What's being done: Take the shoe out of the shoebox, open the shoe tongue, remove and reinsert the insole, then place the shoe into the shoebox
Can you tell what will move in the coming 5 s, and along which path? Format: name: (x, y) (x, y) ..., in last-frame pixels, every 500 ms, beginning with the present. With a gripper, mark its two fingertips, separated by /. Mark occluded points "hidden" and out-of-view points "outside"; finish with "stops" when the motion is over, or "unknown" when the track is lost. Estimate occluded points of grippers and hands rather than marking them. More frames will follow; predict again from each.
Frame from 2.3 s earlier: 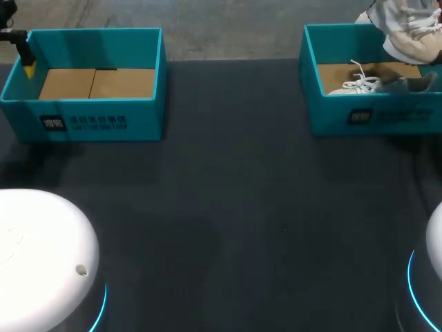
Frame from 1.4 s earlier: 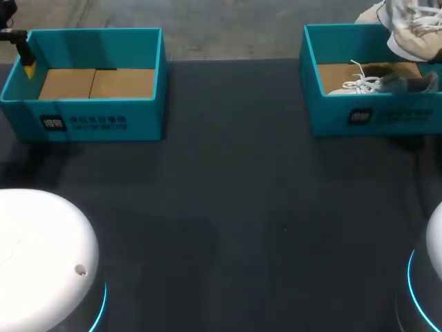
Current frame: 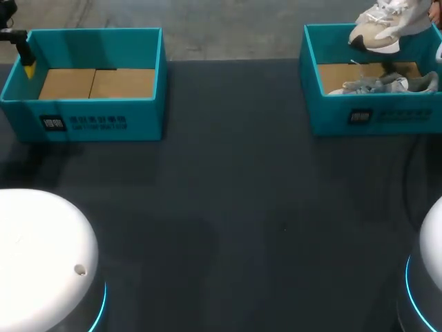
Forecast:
beige and white sneaker: (392, 24) (387, 20) (384, 18) (382, 16) (381, 15) (381, 18) (379, 20) (378, 25) (376, 31) (374, 35) (373, 34)
robot's right gripper: (425, 6)/(429, 4) (431, 10)/(436, 9) (437, 16)/outside (436, 16)/outside (436, 19)/outside (436, 24)/outside (436, 25)/outside (433, 30)/(439, 31) (425, 33)/(431, 33) stops

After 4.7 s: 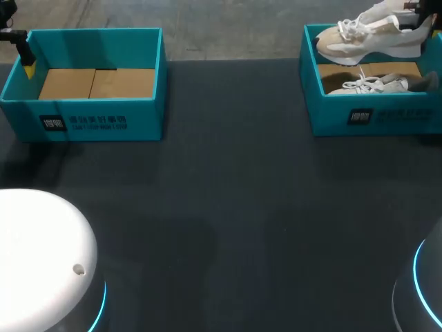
beige and white sneaker: (374, 37) (373, 33) (373, 29) (373, 26) (370, 30) (371, 34) (373, 37) (373, 42) (372, 45) (371, 48) (371, 54)
robot's right gripper: (425, 35)/(431, 35) (424, 34)/(430, 35) (422, 30)/(428, 30) (424, 24)/(430, 24) (419, 29)/(425, 29) (421, 35)/(427, 35) (425, 38)/(431, 39) (423, 46)/(429, 46) (422, 44)/(428, 44) (420, 47)/(425, 48) (419, 53)/(424, 54)

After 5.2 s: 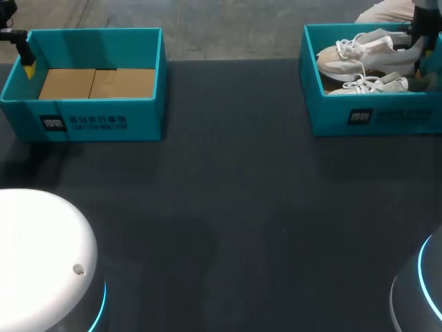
beige and white sneaker: (371, 56) (372, 58) (373, 60) (373, 61) (373, 63) stops
robot's right gripper: (419, 55)/(425, 55) (425, 59)/(431, 59) (424, 61)/(430, 61) (422, 64)/(427, 64) (421, 67)/(427, 67) (421, 66)/(427, 66) (418, 68)/(423, 69) (416, 71)/(421, 71) (417, 71)/(423, 71) (414, 69)/(425, 70) (409, 61)/(434, 63)

